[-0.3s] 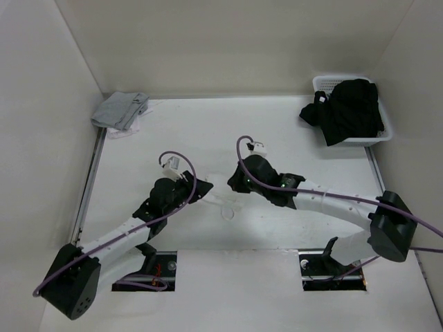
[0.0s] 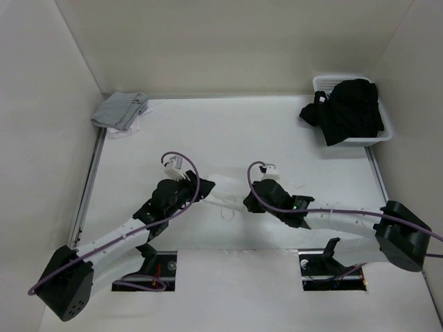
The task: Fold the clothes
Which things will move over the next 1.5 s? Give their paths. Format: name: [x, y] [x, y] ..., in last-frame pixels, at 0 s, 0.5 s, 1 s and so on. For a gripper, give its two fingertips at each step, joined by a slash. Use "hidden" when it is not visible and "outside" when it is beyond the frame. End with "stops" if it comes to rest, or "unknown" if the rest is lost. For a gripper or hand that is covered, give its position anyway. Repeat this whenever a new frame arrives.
robot's left gripper: [207, 183]/[213, 182] [172, 186]/[183, 180] [165, 190]/[176, 182] [167, 188]/[178, 181]
robot's right gripper: [244, 200]/[244, 200] [272, 154]/[285, 159] [281, 158]/[293, 164] [280, 158]/[292, 165]

